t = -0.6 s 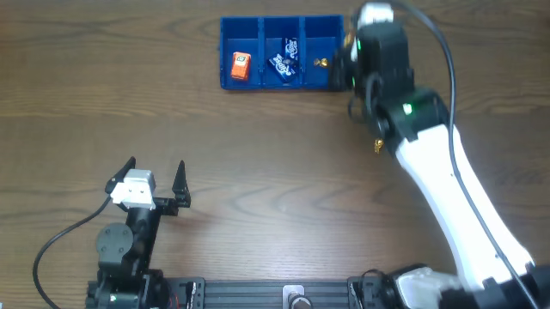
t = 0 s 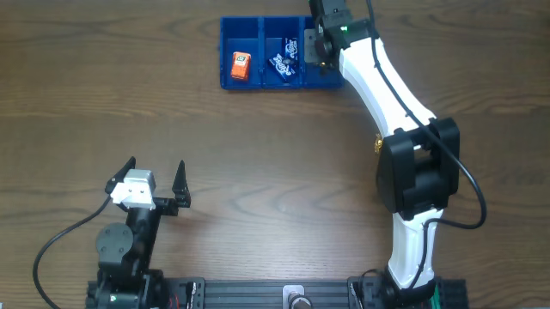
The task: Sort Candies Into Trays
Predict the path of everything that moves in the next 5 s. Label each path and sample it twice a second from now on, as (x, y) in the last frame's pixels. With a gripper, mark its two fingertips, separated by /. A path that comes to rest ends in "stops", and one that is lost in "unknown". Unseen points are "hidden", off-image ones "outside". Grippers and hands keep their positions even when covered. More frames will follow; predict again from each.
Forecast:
gold-wrapped candy: (378, 143) hidden hidden hidden hidden hidden hidden (322, 40) (323, 55) (323, 66) (323, 66)
robot's right gripper: (321, 41)/(326, 41) (308, 41)/(339, 41) (365, 76)/(400, 80) (367, 133)/(394, 139) (372, 134)/(394, 140) (377, 138)/(386, 140) (342, 125)/(347, 126) (327, 12)/(332, 11) (319, 32)/(324, 31) (306, 35)/(347, 34) (348, 53)/(396, 55)

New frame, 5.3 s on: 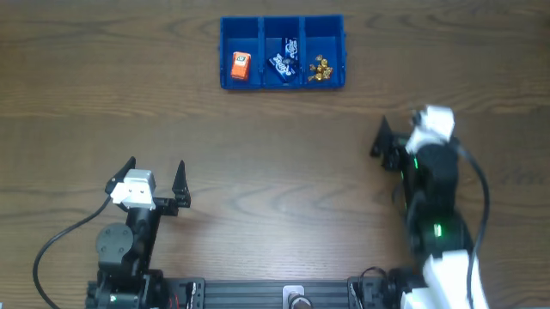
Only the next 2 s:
robot's right gripper: (386, 115)/(432, 124) (384, 147)/(430, 152) (380, 153)/(427, 154) stops

